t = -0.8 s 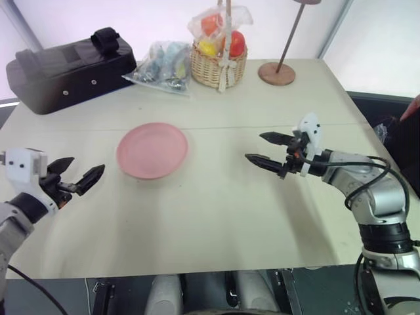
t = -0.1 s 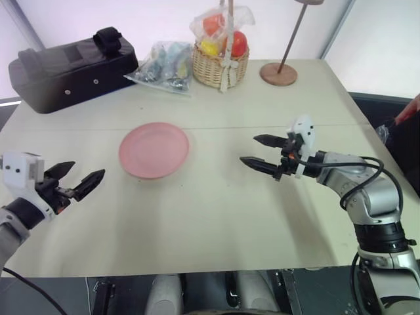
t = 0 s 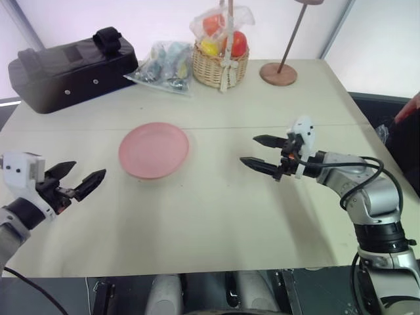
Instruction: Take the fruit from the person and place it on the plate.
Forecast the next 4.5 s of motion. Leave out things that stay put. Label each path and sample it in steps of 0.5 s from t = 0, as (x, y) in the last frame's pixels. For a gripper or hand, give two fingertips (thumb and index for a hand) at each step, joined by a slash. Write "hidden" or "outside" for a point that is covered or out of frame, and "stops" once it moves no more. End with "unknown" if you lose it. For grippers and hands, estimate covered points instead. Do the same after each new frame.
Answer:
orange fruit: hidden (362, 89) (299, 89) (196, 91) (134, 92) (135, 92) (130, 92) (142, 119) (155, 143) (157, 148)
left gripper: (77, 161)/(106, 169) (75, 160)/(104, 168) (76, 158)/(105, 166) (78, 156)/(108, 164) (85, 131)/(115, 140) (105, 90)/(135, 102) (115, 84)/(144, 95) (133, 111)/(157, 120) (144, 128)/(167, 136) (140, 123)/(164, 131)
right gripper: (253, 138)/(240, 159) (251, 139)/(239, 160) (249, 135)/(236, 156) (245, 126)/(233, 149) (242, 121)/(230, 145) (239, 123)/(227, 147) stops
person's hand: (395, 121)/(399, 123) (376, 91)/(358, 102) (303, 77)/(286, 92) (193, 74)/(193, 89) (127, 72)/(138, 88) (126, 72)/(138, 88) (128, 66)/(140, 87) (256, 98)/(259, 105) (363, 130)/(360, 124) (379, 135)/(375, 129)

